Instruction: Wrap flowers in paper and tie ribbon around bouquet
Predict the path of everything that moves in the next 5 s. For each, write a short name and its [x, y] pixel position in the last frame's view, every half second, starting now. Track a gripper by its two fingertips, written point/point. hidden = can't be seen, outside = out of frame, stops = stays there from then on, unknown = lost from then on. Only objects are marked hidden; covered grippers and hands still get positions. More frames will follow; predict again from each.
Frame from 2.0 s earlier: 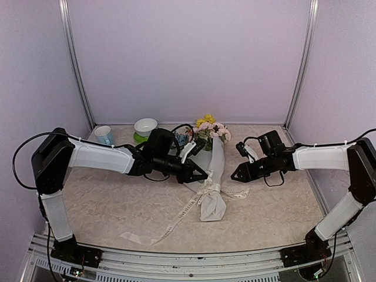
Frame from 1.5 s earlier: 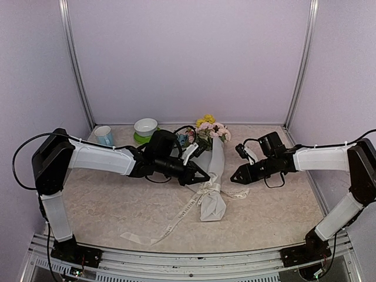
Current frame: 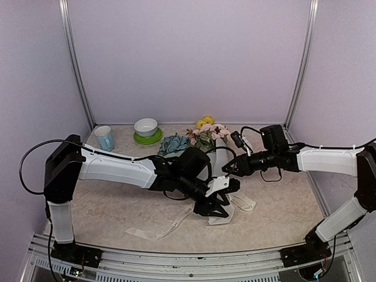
cream printed ribbon: [200, 203] [200, 203] [200, 203] [200, 203] [200, 203] [200, 203] [201, 200] [207, 197] [213, 195] [211, 195] [208, 193]
robot's left gripper: [228, 205]/[227, 216] [197, 165]/[203, 189] [171, 154]/[182, 164] [147, 134]/[165, 141] [166, 148]/[183, 160] [167, 151]/[183, 163] [189, 160]/[199, 174] [208, 166]/[217, 183] [215, 162]/[225, 181] [214, 169]/[215, 169] [199, 164]/[199, 165]
robot's right gripper: [222, 170]/[226, 168] [213, 170]/[216, 168] [201, 186]/[203, 183] [212, 195]/[215, 190] [210, 197]/[213, 192] [212, 192]/[212, 192] [216, 178]/[216, 178] [223, 171]/[223, 171] [214, 157]/[214, 157] [217, 158]/[222, 156] [237, 201]/[253, 198]

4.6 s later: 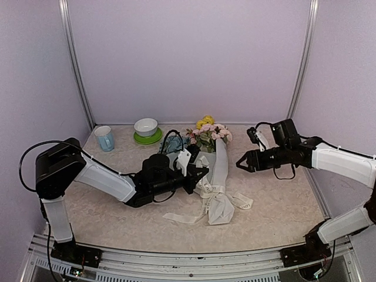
paper-wrapped flower bouquet: [206, 165] [206, 165] [203, 164] [198, 161] [193, 159] [193, 159] [192, 160] [191, 160] [191, 161] [191, 163] [191, 164]
cream printed ribbon: [210, 195] [207, 193] [203, 191] [196, 189] [193, 187] [193, 188] [193, 189] [193, 190] [193, 191] stops
robot's left gripper: [207, 170]/[207, 170] [199, 164]/[199, 164] [196, 159]/[197, 159] [193, 150]/[193, 150] [194, 154]/[196, 155] [178, 131]/[196, 138] [171, 161]/[179, 168] [187, 188]/[192, 199] [185, 197]/[189, 210] [194, 210]/[195, 220] [190, 212]/[191, 224]
robot's right gripper: [236, 165]/[246, 164] [237, 204]/[253, 200] [239, 209]/[240, 208] [239, 213]/[239, 213] [233, 206]/[233, 206] [225, 199]/[232, 197] [206, 193]/[210, 191] [202, 198]/[202, 197] [199, 194]/[199, 194] [202, 191]/[202, 191] [197, 204]/[197, 204]

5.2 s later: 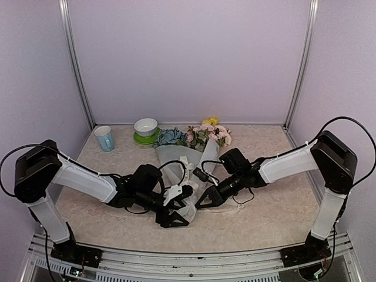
robot's left gripper: [186, 209]/[188, 224] [175, 181]/[177, 186] [175, 184]/[180, 193] [181, 182]/[185, 189] [187, 186]/[190, 191] [182, 182]/[187, 192] [184, 184]/[187, 190] [189, 186]/[191, 191] [190, 189]/[192, 194] [187, 186]/[190, 191] [186, 181]/[190, 187]
robot's right gripper: [197, 206]/[197, 206] [202, 211]/[203, 210] [200, 206]/[204, 204] [202, 206]/[202, 206] [207, 191]/[209, 190] [203, 216]/[209, 209] [214, 201]/[215, 201] [216, 189]/[216, 189] [218, 191]/[219, 191] [216, 191]/[216, 191] [211, 189]/[211, 189]

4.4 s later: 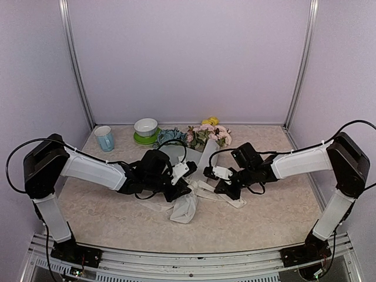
robot's left gripper: [187, 186]/[190, 192] [186, 181]/[190, 187] [186, 175]/[192, 185] [186, 168]/[193, 177] [182, 164]/[189, 174] [183, 163]/[190, 172] [183, 165]/[190, 174] [183, 166]/[190, 175] [183, 165]/[190, 175] [175, 160]/[184, 174] [166, 160]/[176, 173]
robot's right gripper: [216, 191]/[216, 191] [211, 189]/[211, 189] [208, 189]/[208, 189] [208, 189]/[208, 189] [205, 179]/[205, 178] [206, 183]/[206, 183] [202, 176]/[202, 176] [194, 181]/[194, 180] [188, 182]/[188, 182] [187, 182]/[187, 182] [188, 187]/[188, 187]

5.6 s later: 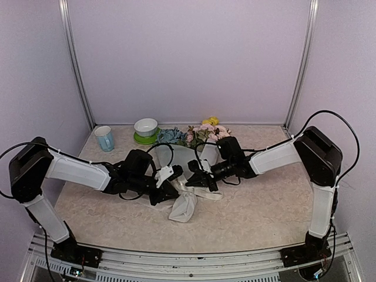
robot's left gripper: [177, 193]/[178, 196] [180, 182]/[185, 191] [181, 174]/[187, 183] [187, 177]/[187, 178] [184, 174]/[188, 179] [181, 173]/[185, 179] [181, 173]/[188, 181] [171, 166]/[184, 179] [167, 175]/[170, 181] [177, 180]/[181, 190] [180, 181]/[182, 188]
robot's right gripper: [186, 185]/[186, 185] [186, 185]/[186, 185] [187, 184]/[187, 183] [188, 188]/[188, 187] [184, 188]/[184, 187] [188, 195]/[188, 194] [183, 189]/[183, 189] stops

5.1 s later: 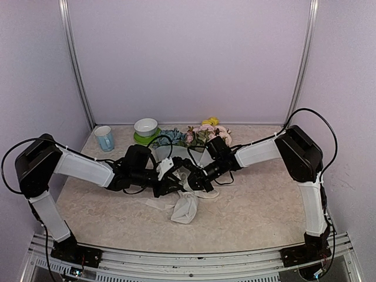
cream printed ribbon: [185, 190] [184, 190] [181, 190] [178, 193] [176, 193] [176, 193] [176, 193] [175, 193] stops
robot's left gripper: [180, 182]/[182, 188] [176, 185]/[176, 185] [166, 195]/[167, 195] [155, 211]/[156, 212] [140, 182]/[159, 195] [123, 140]/[135, 138] [157, 171]/[171, 171] [156, 172]/[169, 172] [145, 185]/[159, 184] [152, 175]/[166, 169] [164, 185]/[169, 181]
robot's right gripper: [183, 190]/[183, 190] [185, 186]/[185, 184] [195, 175]/[196, 171] [203, 184]/[208, 181] [202, 182]/[210, 179] [218, 141]/[233, 137] [198, 180]/[209, 181] [192, 183]/[202, 184] [194, 186]/[201, 187] [193, 185]/[202, 187] [191, 183]/[199, 185]

